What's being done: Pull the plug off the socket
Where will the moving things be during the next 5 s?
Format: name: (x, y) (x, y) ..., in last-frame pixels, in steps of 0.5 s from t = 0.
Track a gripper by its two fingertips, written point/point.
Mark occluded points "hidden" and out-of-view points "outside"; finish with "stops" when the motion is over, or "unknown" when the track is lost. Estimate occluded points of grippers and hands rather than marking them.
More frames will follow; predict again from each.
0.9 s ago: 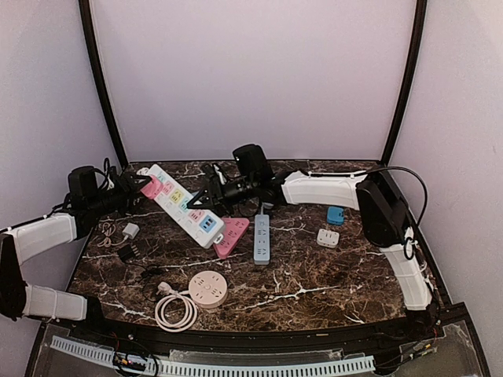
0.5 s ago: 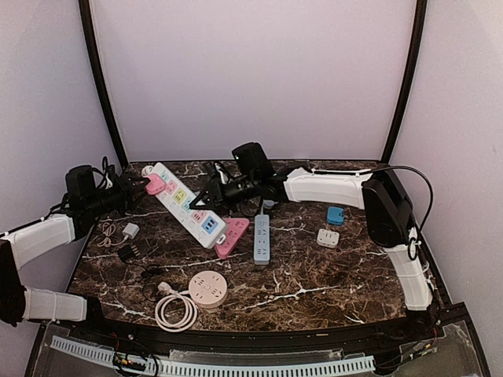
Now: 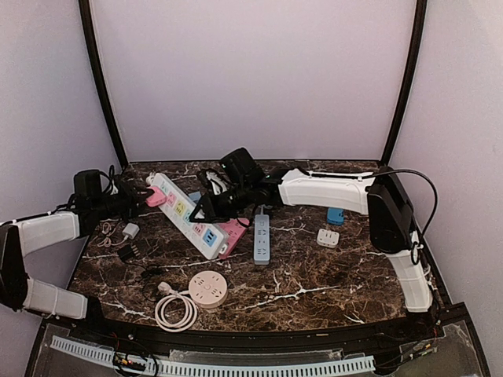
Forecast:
white power strip with coloured sockets: (188, 216) (189, 217) (189, 218) (199, 205) (176, 216) (167, 236) (165, 239) (171, 239) stops
pink square plug: (156, 197) (156, 199) (154, 201) (149, 209) (146, 207) (145, 204) (145, 204) (145, 204) (149, 200) (163, 189) (174, 183)
pink triangular power strip: (227, 234) (227, 234) (227, 234) (227, 234) (227, 234) (227, 234) (227, 234) (231, 232) (234, 228) stops
robot's left gripper: (152, 199)/(153, 192) (154, 199)/(154, 196) (152, 201)/(152, 197) (147, 209)/(148, 205) (144, 206)/(145, 202) (142, 203)/(144, 200) (142, 203)/(144, 200) (142, 203)/(144, 200) (146, 201)/(148, 197) (163, 186)/(165, 183) (175, 178)/(177, 175)
robot's right gripper: (191, 220)/(198, 220) (193, 222)/(201, 220) (194, 222)/(201, 220) (200, 210)/(208, 209) (178, 220)/(185, 220) (171, 237)/(177, 239) (167, 230)/(177, 233) (173, 216)/(187, 221) (180, 208)/(195, 212) (198, 180)/(219, 183) (263, 189)/(286, 192)

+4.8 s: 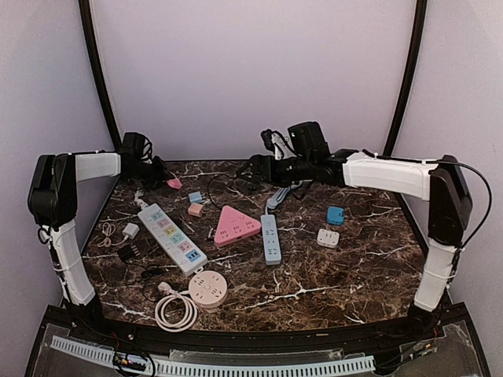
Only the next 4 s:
robot's left gripper: (171, 181)/(173, 178) (178, 181)/(180, 178) (173, 187)/(178, 181) (165, 193)/(180, 177) (164, 175)/(184, 161) (135, 174)/(158, 165) (123, 191)/(149, 187) (100, 197)/(126, 189) (114, 197)/(139, 194)
robot's right gripper: (237, 175)/(259, 179) (273, 193)/(296, 196) (275, 196)/(297, 199) (277, 196)/(301, 198) (300, 182)/(324, 185) (357, 170)/(384, 173) (373, 188)/(399, 189) (370, 187)/(396, 186) (369, 186)/(395, 185)

